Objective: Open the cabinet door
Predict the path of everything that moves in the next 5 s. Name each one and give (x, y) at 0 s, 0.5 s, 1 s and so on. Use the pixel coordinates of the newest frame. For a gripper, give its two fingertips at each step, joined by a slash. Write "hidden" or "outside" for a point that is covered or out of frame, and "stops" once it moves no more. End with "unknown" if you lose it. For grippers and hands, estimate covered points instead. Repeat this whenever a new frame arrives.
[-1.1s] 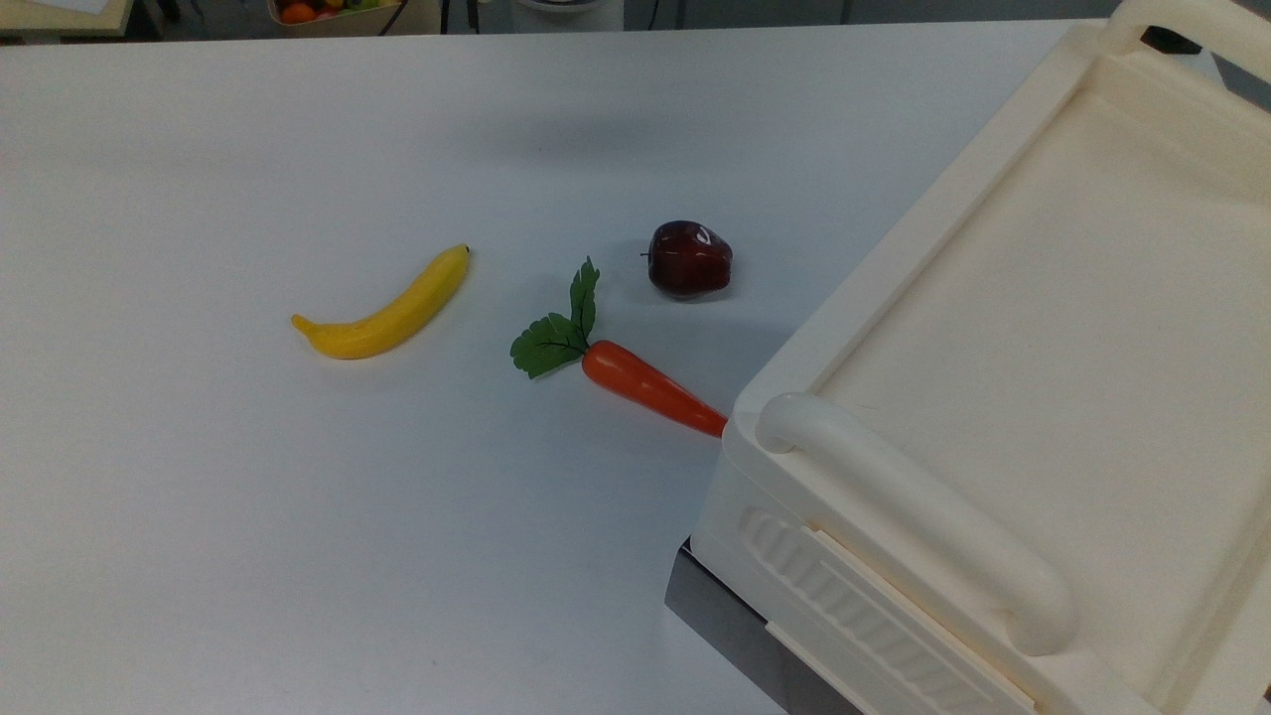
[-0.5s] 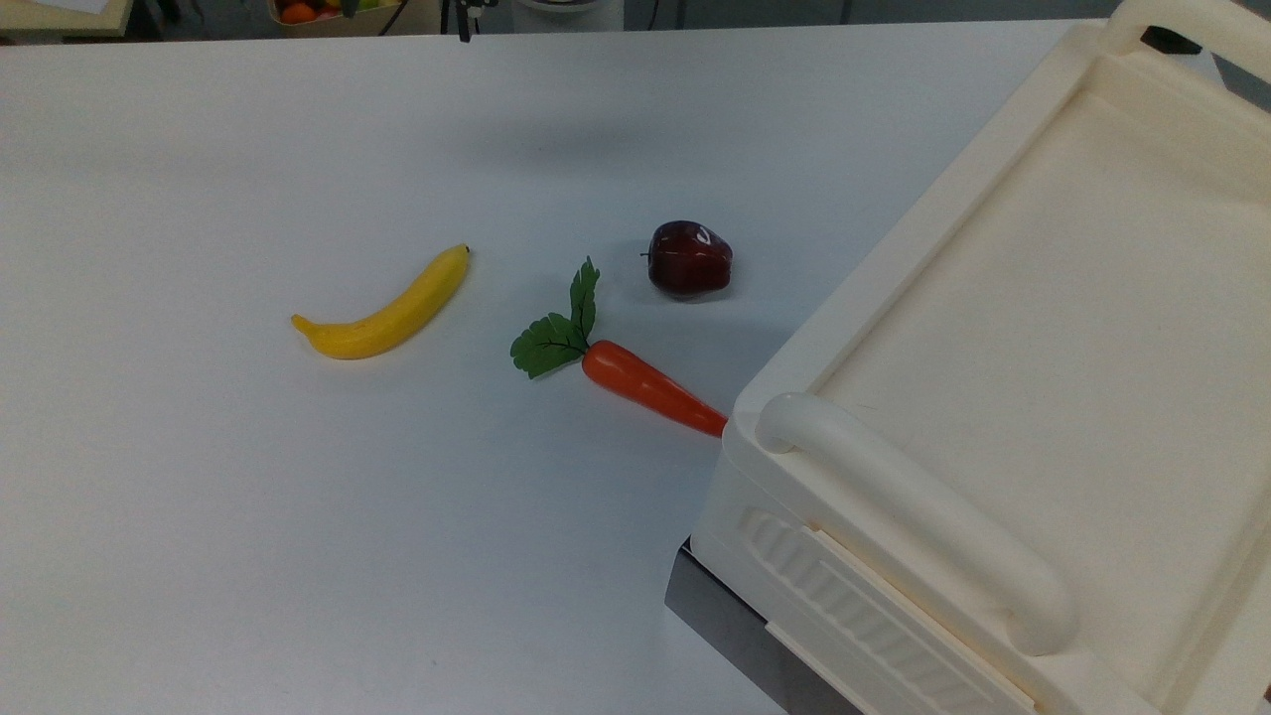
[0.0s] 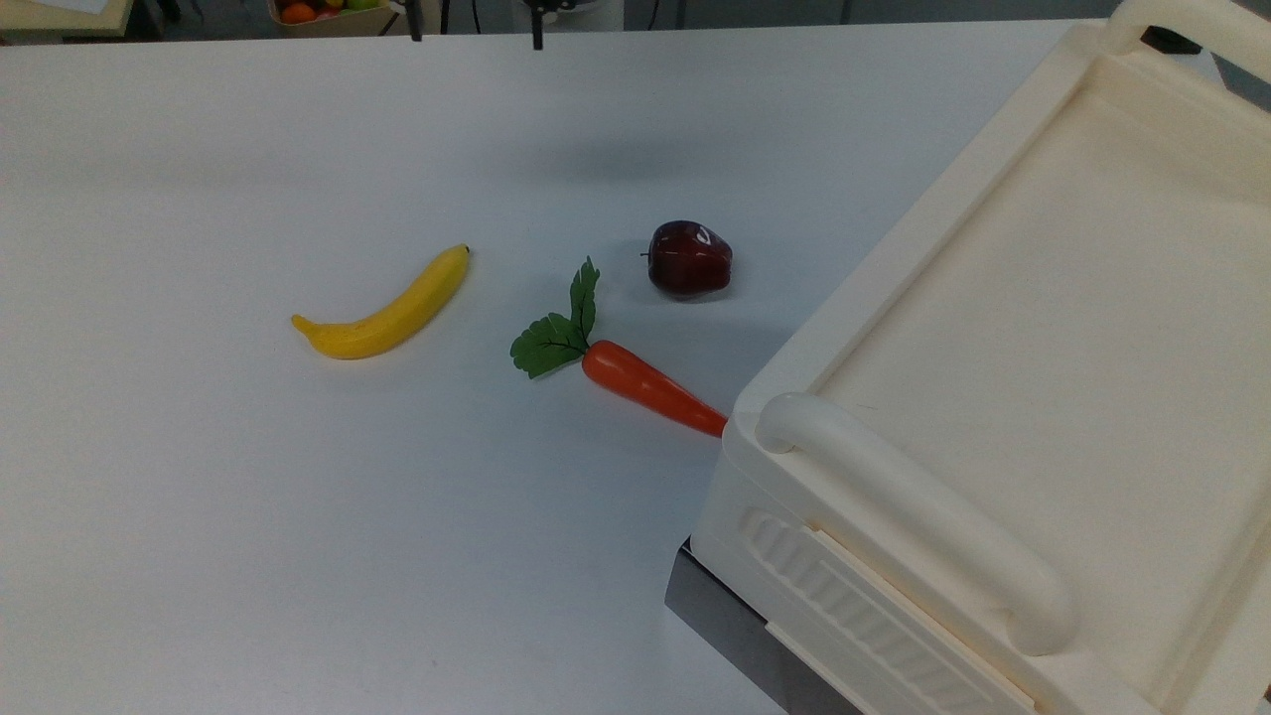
white cabinet door with copper handle: hidden hidden hidden hidden hidden hidden hidden (876, 278) (860, 270) (838, 261) (827, 258)
gripper: (433, 35)/(543, 41) (591, 78)/(713, 61) (780, 190)/(886, 152) (870, 205)/(950, 161) (916, 201)/(975, 167) (934, 198)/(963, 181) (940, 195)/(953, 187) (931, 190)/(944, 183) (893, 175)/(912, 164) (731, 138)/(811, 105) (706, 11)/outside

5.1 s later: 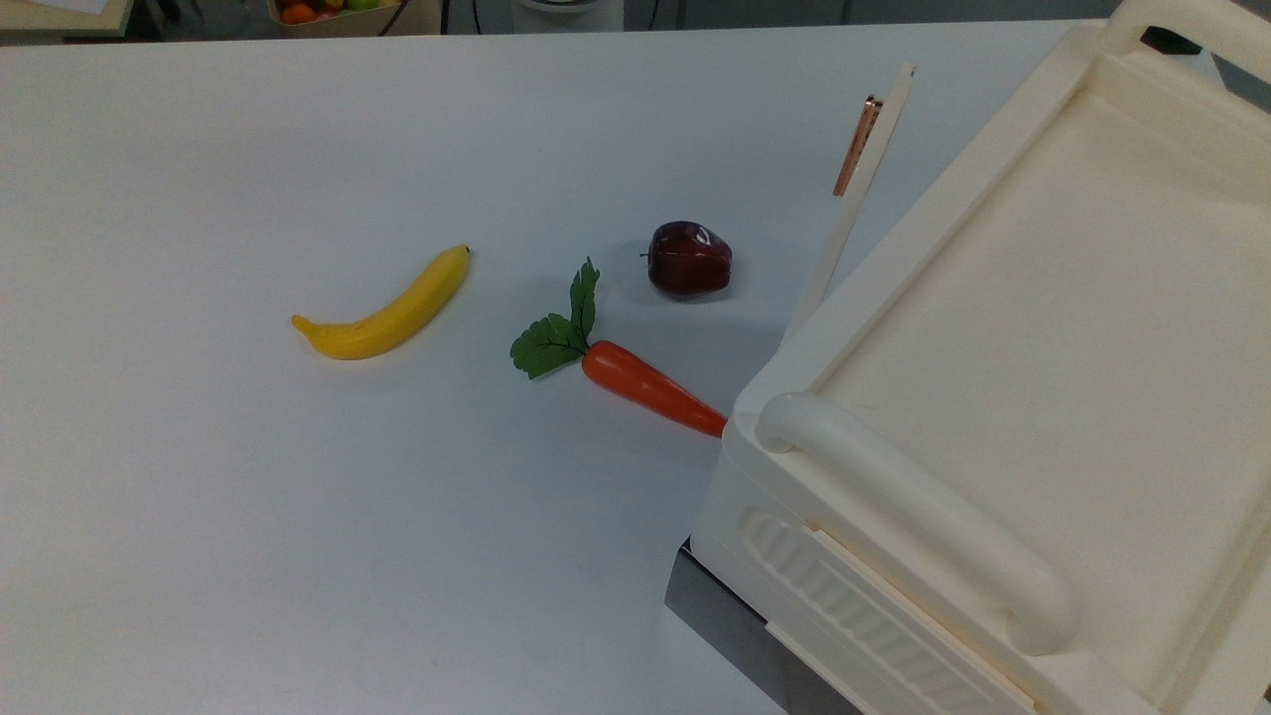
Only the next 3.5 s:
white cabinet door with copper handle: (826, 258) (822, 256) (817, 256) (759, 255) (650, 275) (576, 329) (545, 367) (540, 371)
gripper: outside outside (918, 80)/(1025, 25) (847, 128)/(955, 77) (671, 138)/(789, 100) (520, 142)/(640, 119) (406, 93)/(518, 92) (387, 67)/(494, 76)

